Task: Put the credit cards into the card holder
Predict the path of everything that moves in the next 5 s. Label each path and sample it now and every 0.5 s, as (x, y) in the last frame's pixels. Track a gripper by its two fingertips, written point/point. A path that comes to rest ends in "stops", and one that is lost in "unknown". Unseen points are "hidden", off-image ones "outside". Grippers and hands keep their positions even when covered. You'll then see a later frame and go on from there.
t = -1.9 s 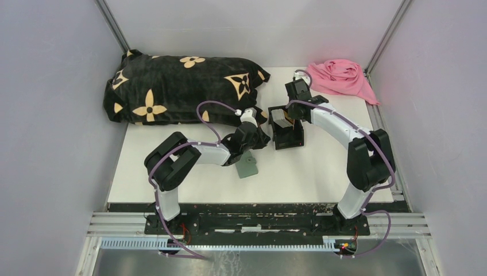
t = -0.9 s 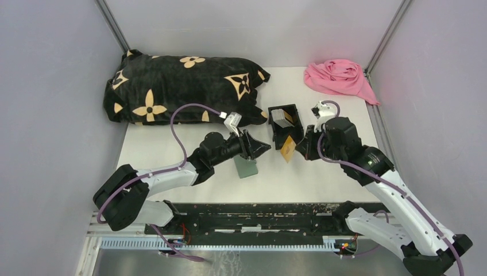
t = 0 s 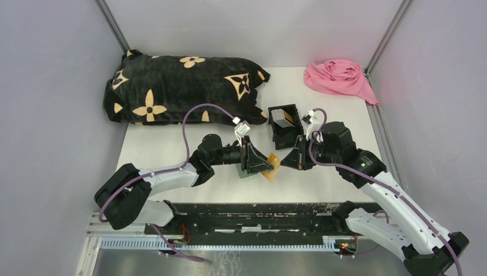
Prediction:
orange credit card: (271, 167) (271, 170) (269, 161) (269, 158) (269, 158) (271, 159) (272, 158) (271, 157) (263, 151) (254, 154) (250, 161)
robot's left gripper: (272, 163)/(273, 167) (272, 167)/(272, 167) (269, 158)/(269, 158) (270, 155)/(270, 155) (270, 156)/(270, 156) (271, 156)/(271, 156) (273, 156)/(273, 156) (271, 154)/(272, 154) (252, 151)/(256, 150) (232, 165)/(234, 164) (231, 166)/(232, 166)
robot's right gripper: (281, 162)/(281, 162) (279, 160)/(284, 159) (280, 163)/(286, 161) (276, 161)/(281, 160) (276, 159)/(280, 158) (275, 159)/(279, 158) (272, 159)/(277, 158) (271, 158)/(271, 158) (268, 150)/(268, 150) (255, 155)/(255, 155) (247, 161)/(247, 161)

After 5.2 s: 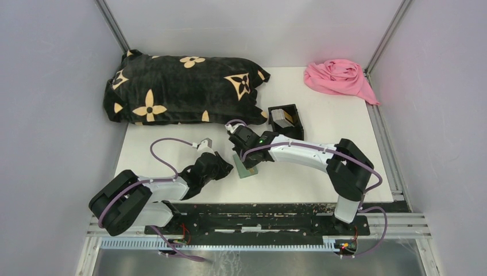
orange credit card: (249, 162) hidden hidden hidden hidden (258, 158) stops
robot's right gripper: (248, 163)/(248, 163) (251, 162)/(251, 162) (253, 160)/(253, 160) (258, 158)/(258, 158) stops

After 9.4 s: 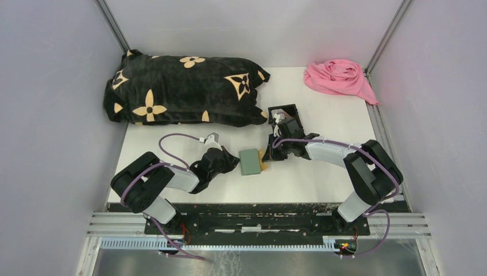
orange credit card: (262, 160) (260, 159) (259, 158) (257, 158) (256, 158) (255, 158) (254, 158) (253, 158) (247, 160) (245, 160) (238, 168)
green card holder with blue lining: (250, 162) (249, 161) (248, 161) (247, 161) (246, 161) (245, 162) (246, 162) (248, 162) (252, 163) (251, 164) (242, 170)
robot's left gripper: (239, 159)/(239, 159) (239, 159)/(239, 159) (239, 159)/(239, 159) (240, 159)/(240, 159) (234, 161)/(234, 161) (231, 162)/(231, 162) (235, 165)/(235, 165) (238, 166)/(238, 166) (243, 166)/(243, 166) (244, 165)/(244, 165) (228, 174)/(228, 174)
robot's right gripper: (263, 160)/(263, 160) (261, 158)/(261, 158) (260, 158)/(260, 158) (259, 159)/(259, 159) (257, 159)/(257, 159) (255, 158)/(255, 158) (253, 160)/(253, 160) (251, 159)/(251, 159) (247, 160)/(247, 160) (246, 159)/(246, 159) (239, 168)/(239, 168)

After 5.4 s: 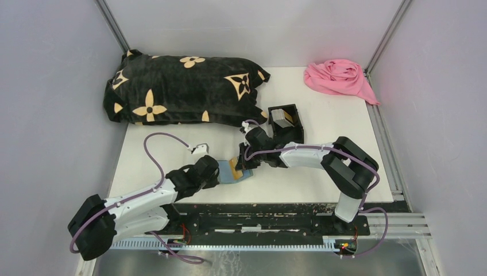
robot's left gripper: (216, 178)/(216, 178) (217, 171)/(217, 171) (224, 171)/(224, 171) (224, 173)/(224, 173) (224, 175)/(224, 175) (224, 175)/(224, 175) (222, 175)/(222, 175) (220, 177)/(220, 177) stops

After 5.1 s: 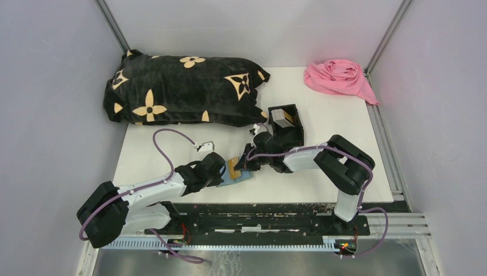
orange credit card: (234, 168) (235, 170) (233, 171) (232, 172) (231, 172) (230, 172) (230, 172) (230, 171) (229, 171) (227, 172) (224, 173)
robot's left gripper: (219, 177)/(219, 177) (219, 177)/(219, 177) (219, 177)/(219, 177) (215, 179)/(215, 179) (209, 178)/(211, 177) stops
robot's right gripper: (235, 169)/(235, 169) (236, 171)/(236, 171) (235, 171)/(235, 171) (233, 172)/(233, 172) (232, 172)/(232, 172) (232, 172)/(232, 172) (231, 172)/(231, 172) (231, 171)/(231, 171) (229, 171)/(229, 171) (228, 171)/(228, 171) (225, 172)/(226, 172)

